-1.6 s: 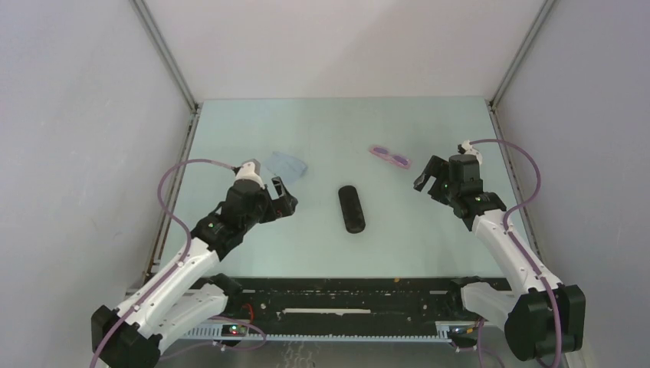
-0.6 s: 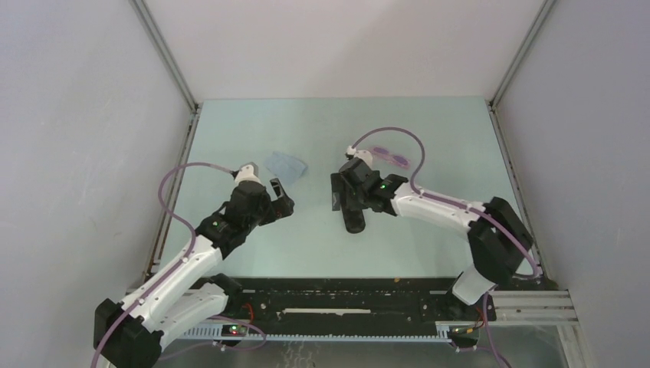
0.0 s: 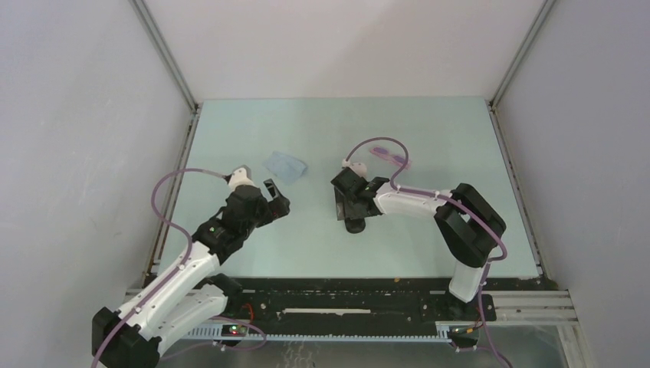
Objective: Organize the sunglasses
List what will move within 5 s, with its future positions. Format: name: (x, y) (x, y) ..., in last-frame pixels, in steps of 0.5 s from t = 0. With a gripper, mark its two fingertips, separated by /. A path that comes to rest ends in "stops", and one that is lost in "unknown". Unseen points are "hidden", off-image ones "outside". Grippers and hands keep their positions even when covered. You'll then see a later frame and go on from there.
black glasses case with tan lining: (351, 209) (349, 204) (347, 198) (341, 194) (337, 191) (333, 190) (329, 189) (331, 189) (335, 188) (350, 198) (360, 214)
robot's left gripper: (262, 211)/(287, 201) (263, 217)/(287, 205) (285, 198)/(304, 189) (303, 181)/(316, 176) (314, 184)/(321, 179) (319, 180)/(323, 175) (321, 180)/(324, 174) (322, 175)/(322, 175) (312, 177)/(316, 172) (294, 187)/(306, 179) (292, 192)/(305, 183)
robot's right gripper: (344, 216)/(363, 213) (349, 212)/(366, 212) (343, 203)/(353, 205) (336, 195)/(341, 199) (335, 193)/(340, 200) (332, 189)/(334, 198) (329, 191)/(331, 200) (327, 190)/(329, 200) (335, 188)/(337, 198) (345, 216)/(360, 215) (353, 221)/(375, 216)

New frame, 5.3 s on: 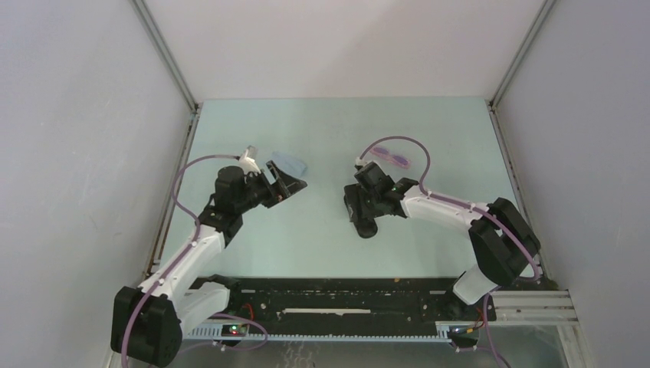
black glasses case with tan lining: (361, 212) (361, 212) (361, 212) (362, 212) (362, 212) (362, 211) (361, 208) (354, 199) (349, 194) (346, 192) (344, 192)
robot's left gripper: (291, 191)/(305, 183) (295, 201)/(313, 194) (294, 209)/(314, 200) (298, 213)/(318, 204) (299, 213)/(319, 205) (301, 212)/(320, 204) (304, 206)/(322, 197) (322, 187)/(332, 182) (327, 186)/(334, 182) (334, 186)/(337, 180) (335, 184)/(337, 179)
robot's right gripper: (352, 217)/(376, 211) (348, 215)/(371, 210) (351, 217)/(373, 211) (353, 217)/(371, 212) (353, 219)/(374, 213) (357, 220)/(374, 215) (354, 211)/(371, 208) (351, 199)/(359, 202) (347, 197)/(351, 204) (343, 195)/(345, 202) (341, 196)/(344, 203)

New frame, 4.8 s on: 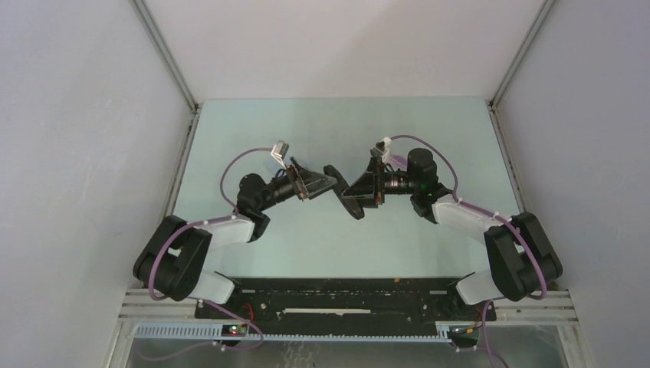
robot's left gripper: (335, 184)/(336, 179) (336, 184)/(337, 181) (337, 188)/(339, 184) (336, 189)/(338, 186) (334, 191)/(337, 188) (332, 189)/(335, 186) (329, 189)/(331, 186) (326, 188)/(328, 188) (323, 190)/(325, 191) (321, 191)/(322, 194) (324, 197)/(323, 203)

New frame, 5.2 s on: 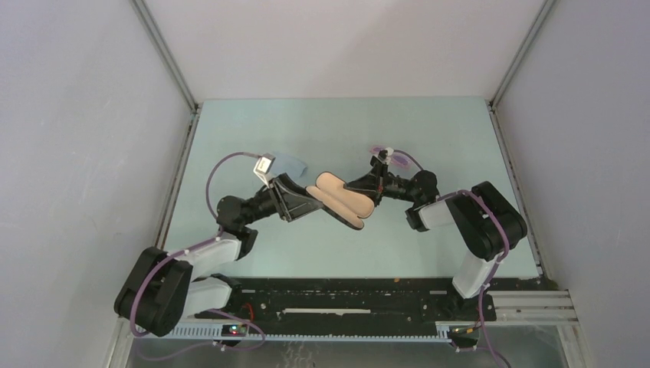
black glasses case with tan lining: (340, 200) (346, 198) (353, 203) (354, 207) (359, 209) (373, 209) (385, 206) stops
robot's left gripper: (325, 197)/(323, 203) (328, 196)/(327, 199) (322, 185)/(331, 191) (309, 197)/(325, 199) (291, 196)/(311, 195) (286, 198)/(307, 194) (291, 201)/(311, 196) (291, 201)/(311, 196) (278, 198)/(299, 188) (246, 174)/(265, 159) (254, 159)/(267, 151)
robot's right gripper: (342, 190)/(342, 190) (346, 187)/(346, 188) (356, 194)/(357, 194) (364, 197)/(366, 198) (370, 199)/(371, 199) (385, 197)/(387, 197) (395, 196)/(400, 196) (392, 199)/(406, 198) (364, 198)/(377, 195) (362, 205)/(375, 202) (365, 207)/(375, 205)

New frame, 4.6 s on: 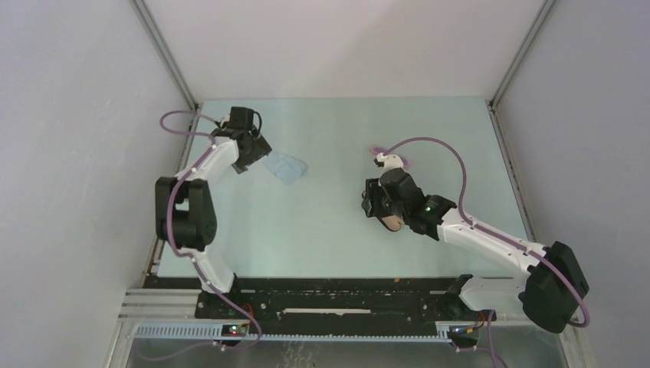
robot's left gripper: (247, 168)/(265, 155) (256, 160)/(268, 153) (261, 162)/(269, 158) (263, 162)/(272, 157) (263, 168)/(271, 163) (267, 166)/(271, 164) (268, 164)/(270, 162) (260, 166)/(270, 160) (263, 166)/(269, 162) (271, 160)/(271, 160) (279, 176)/(279, 176)

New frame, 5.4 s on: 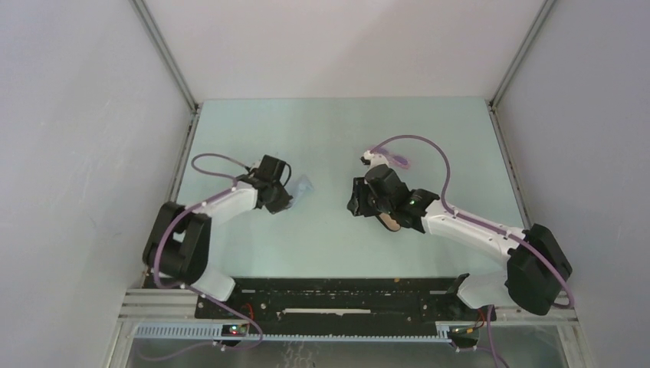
light blue cleaning cloth: (297, 190) (311, 198) (313, 198) (304, 206) (297, 213) (296, 213) (296, 213) (297, 213) (304, 215) (313, 219) (316, 222)
robot's left gripper: (287, 205)/(287, 205) (305, 189)/(305, 189) (305, 181)/(305, 181) (283, 206)/(283, 206) (270, 211)/(270, 211) (270, 212)/(270, 212) (270, 213)/(270, 213) (271, 213)/(271, 213) (275, 214)/(275, 214) (281, 227)/(296, 215) (275, 225)/(296, 213)
robot's right gripper: (348, 207)/(358, 205) (349, 206)/(359, 205) (362, 207)/(372, 205) (318, 215)/(327, 212) (290, 224)/(299, 220) (293, 226)/(301, 222) (289, 231)/(296, 226) (294, 227)/(294, 227) (312, 226)/(312, 226) (335, 238)/(337, 236) (340, 222)/(347, 221)

